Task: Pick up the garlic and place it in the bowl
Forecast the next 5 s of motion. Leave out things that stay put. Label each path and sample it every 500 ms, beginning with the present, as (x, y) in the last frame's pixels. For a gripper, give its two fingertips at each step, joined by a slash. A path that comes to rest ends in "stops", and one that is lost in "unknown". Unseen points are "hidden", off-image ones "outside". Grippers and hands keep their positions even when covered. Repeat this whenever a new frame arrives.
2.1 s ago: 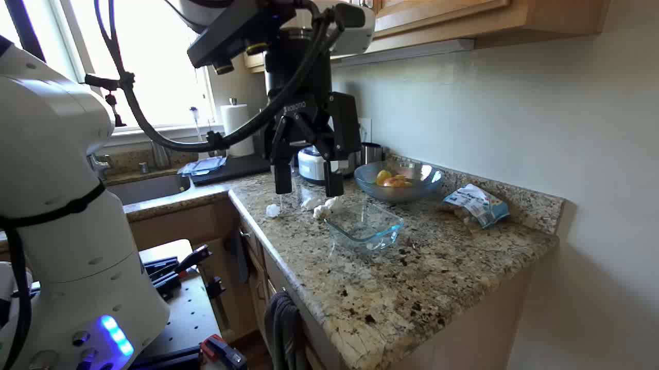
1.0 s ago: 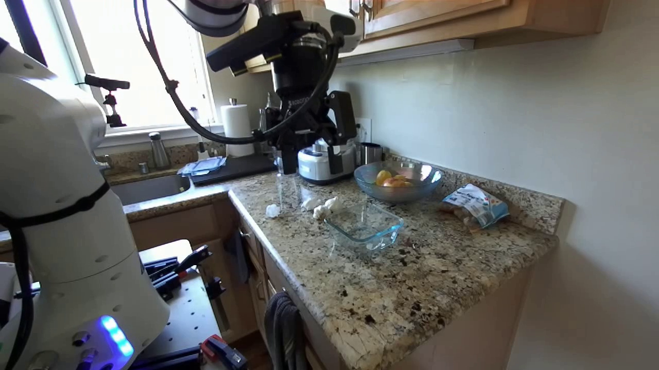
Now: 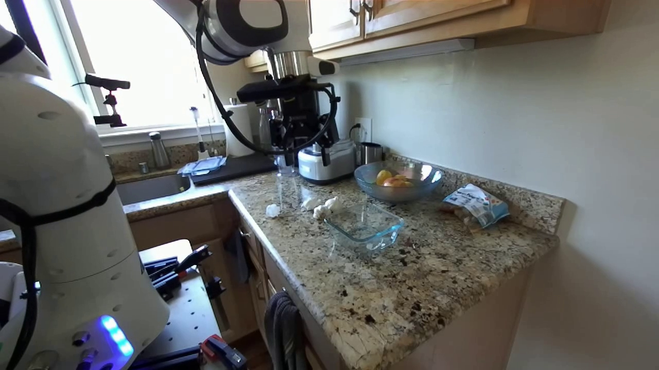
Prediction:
small white garlic bulb: (321, 213) (321, 213) (321, 213) (321, 213) (321, 213) (321, 213) (321, 213) (322, 212) (323, 212) (326, 199) (336, 190)
gripper: (326, 164)/(293, 165) (325, 164)/(292, 165) (313, 165)/(283, 170) (311, 169)/(281, 173) (313, 180)/(284, 185) (321, 194)/(294, 199) (334, 203)/(308, 210) (339, 208)/(314, 214) (334, 213)/(320, 216) (330, 198)/(317, 202) (346, 186)/(332, 189)

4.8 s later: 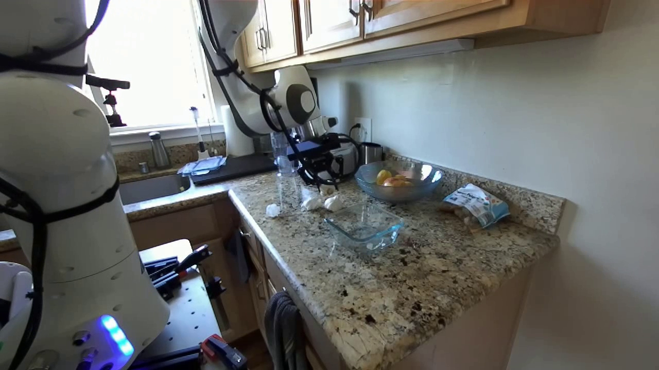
small white garlic bulb: (327, 190) (348, 190) (350, 211) (360, 226) (366, 235) stops
gripper: (336, 189)/(323, 193) (359, 190)/(345, 194) (361, 214)/(347, 216) (365, 221)/(347, 223) (360, 191)/(333, 197) (334, 177)/(308, 184) (322, 191)/(297, 199) (324, 191)/(301, 200) (323, 196)/(301, 205) (319, 202)/(304, 208) (320, 203)/(308, 208)

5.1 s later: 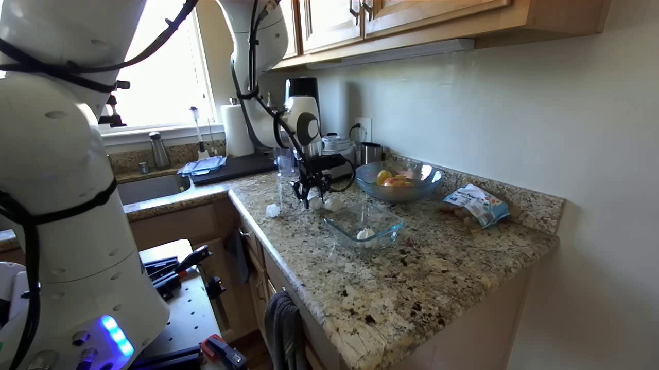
off-white garlic bulb: (315, 203) (323, 185) (340, 184) (343, 198) (345, 214) (347, 229) stops
gripper: (321, 202)/(308, 207) (328, 185)/(314, 188) (349, 183)/(332, 186) (363, 203)/(347, 203) (366, 222)/(347, 220) (369, 202)/(342, 203) (357, 179)/(330, 182) (335, 191)/(312, 190) (342, 199)/(319, 196) (346, 204)/(324, 202) (341, 206)/(326, 203)

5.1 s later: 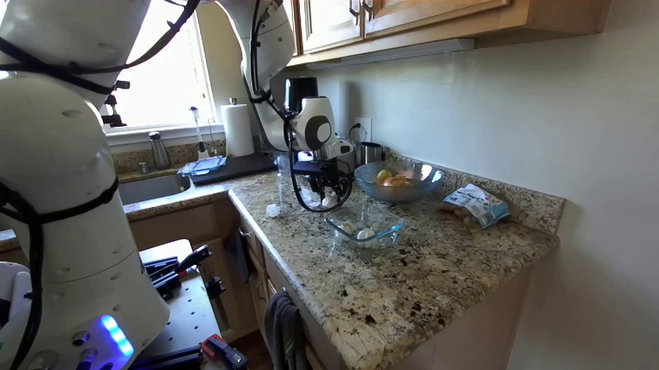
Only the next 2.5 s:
white garlic bulb with pointed stem: (331, 202) (335, 190) (341, 181) (353, 200) (357, 218) (359, 229)
gripper: (340, 204)/(325, 202) (339, 187)/(322, 187) (352, 181)/(334, 181) (364, 203)/(347, 201) (368, 217)/(350, 215) (367, 197)/(341, 198)

